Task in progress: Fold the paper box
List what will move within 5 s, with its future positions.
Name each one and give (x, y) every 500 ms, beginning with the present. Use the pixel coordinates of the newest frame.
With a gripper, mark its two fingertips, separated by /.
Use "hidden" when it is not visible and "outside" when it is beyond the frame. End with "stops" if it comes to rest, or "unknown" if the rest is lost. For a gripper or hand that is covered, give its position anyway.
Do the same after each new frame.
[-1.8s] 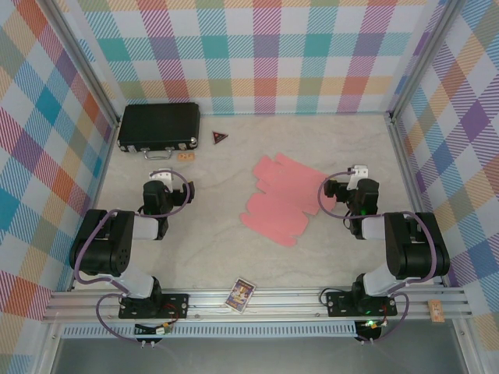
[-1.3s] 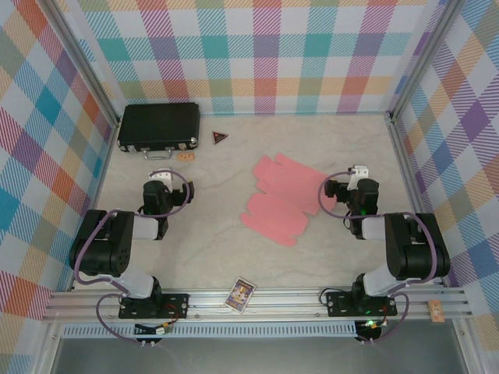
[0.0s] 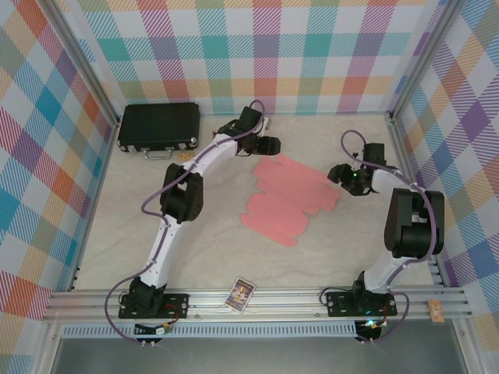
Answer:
robot's left gripper: (261, 148)/(276, 149) (268, 151)/(279, 151) (260, 161)/(266, 161) (249, 158)/(260, 157) (255, 160)/(265, 159) (258, 164)/(265, 163) (265, 164)/(272, 162) (271, 166)/(279, 163) (270, 166)/(280, 162) (244, 159)/(260, 158) (239, 193)/(254, 191)
robot's right gripper: (331, 178)/(342, 185) (327, 176)/(334, 182) (312, 169)/(319, 173) (308, 171)/(315, 174) (309, 171)/(314, 174) (308, 170)/(313, 173) (305, 170)/(310, 172) (300, 169)/(304, 172) (304, 164)/(311, 167) (318, 179)/(326, 183) (318, 206)/(327, 211)

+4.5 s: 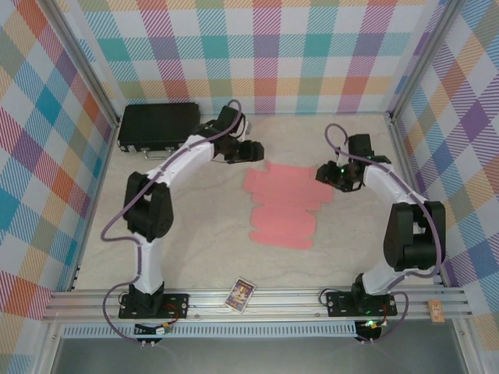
robot's left gripper: (245, 159)/(260, 157) (239, 193)/(254, 191) (249, 197)/(259, 194) (256, 196)/(263, 194) (263, 195)/(271, 192) (269, 197)/(278, 194) (260, 192)/(273, 190) (262, 186)/(272, 187) (267, 211)/(269, 211) (260, 215)/(260, 215) (252, 209)/(252, 209)
robot's right gripper: (317, 178)/(326, 182) (319, 206)/(327, 211) (315, 206)/(322, 210) (313, 202)/(318, 206) (308, 198)/(313, 201) (302, 198)/(308, 202) (308, 193)/(316, 197) (314, 162)/(324, 165) (306, 155)/(316, 155) (303, 159)/(312, 158) (300, 165)/(308, 165)

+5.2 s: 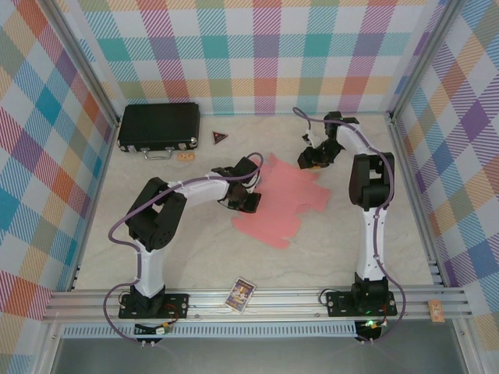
pink paper box: (279, 199) (279, 199) (279, 199) (279, 198) (279, 197) (280, 194) (279, 188) (277, 181) (275, 175) (275, 171) (271, 173)
robot's left gripper: (252, 209)/(252, 209) (252, 209)/(252, 210) (252, 210)/(252, 210) (252, 210)/(252, 210) (253, 209)/(253, 209) (255, 208)/(255, 208) (259, 200)/(259, 200) (263, 193)/(263, 193) (254, 193)/(258, 193) (253, 201)/(254, 201) (254, 199)/(254, 199)
robot's right gripper: (300, 169)/(308, 168) (298, 173)/(306, 172) (297, 170)/(303, 169) (294, 174)/(299, 173) (293, 170)/(297, 168) (295, 164)/(295, 164) (293, 159)/(293, 159) (289, 165)/(289, 164) (293, 153)/(293, 153) (289, 151)/(290, 150) (282, 156)/(282, 156)

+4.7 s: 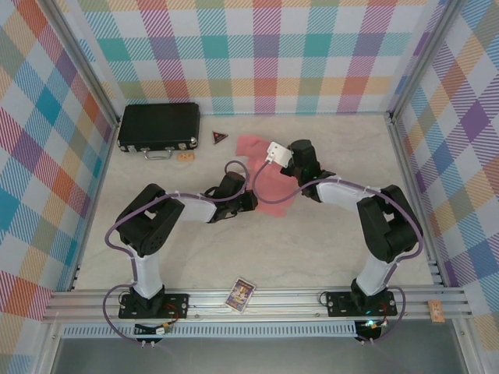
pink paper box: (274, 171) (269, 175) (265, 177) stops
robot's left gripper: (254, 199)/(255, 199) (254, 199)/(254, 199) (253, 199)/(253, 199) (240, 194)/(247, 193) (196, 176)/(205, 172) (196, 158)/(205, 154) (210, 145)/(220, 141) (222, 164)/(230, 161) (226, 166)/(234, 164) (220, 165)/(230, 162) (225, 165)/(234, 162)
robot's right gripper: (287, 151)/(287, 151) (277, 158)/(277, 158) (274, 160)/(275, 159) (273, 160)/(273, 160) stops

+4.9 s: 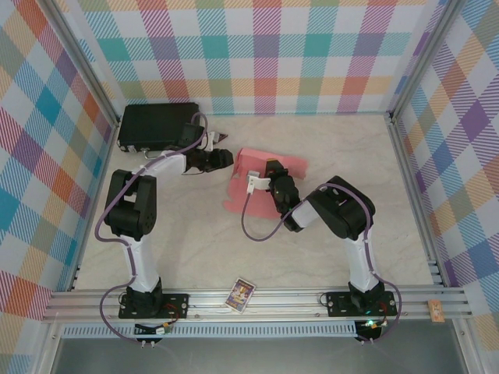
robot's left gripper: (223, 165)/(233, 162) (230, 165)/(238, 162) (235, 166)/(243, 163) (237, 166)/(244, 163) (220, 164)/(231, 161) (232, 176)/(235, 175) (232, 185)/(234, 184) (227, 183)/(228, 182) (206, 160)/(209, 157) (213, 152)/(219, 148) (224, 159)/(230, 156)

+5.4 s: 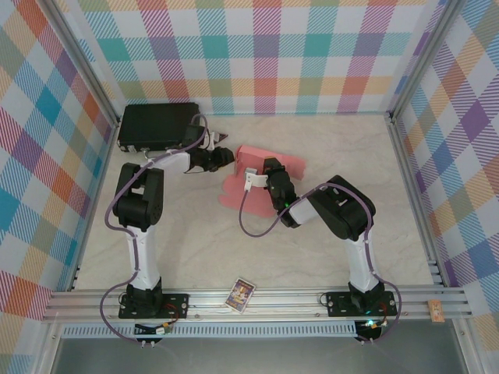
robot's left gripper: (228, 164)/(234, 160) (233, 165)/(239, 162) (236, 163)/(242, 162) (242, 164)/(247, 164) (242, 162)/(248, 163) (239, 158)/(249, 160) (240, 160)/(247, 161) (241, 161)/(245, 162) (241, 163)/(242, 163) (237, 167)/(238, 168) (233, 172)/(234, 172)
robot's right gripper: (268, 158)/(268, 158) (268, 158)/(268, 158) (270, 158)/(270, 157) (270, 158)/(270, 157) (270, 157)/(270, 157) (269, 158)/(269, 158) (268, 158)/(268, 158) (268, 158)/(268, 158) (266, 160)/(266, 159) (265, 174)/(268, 162) (279, 171)/(289, 159)

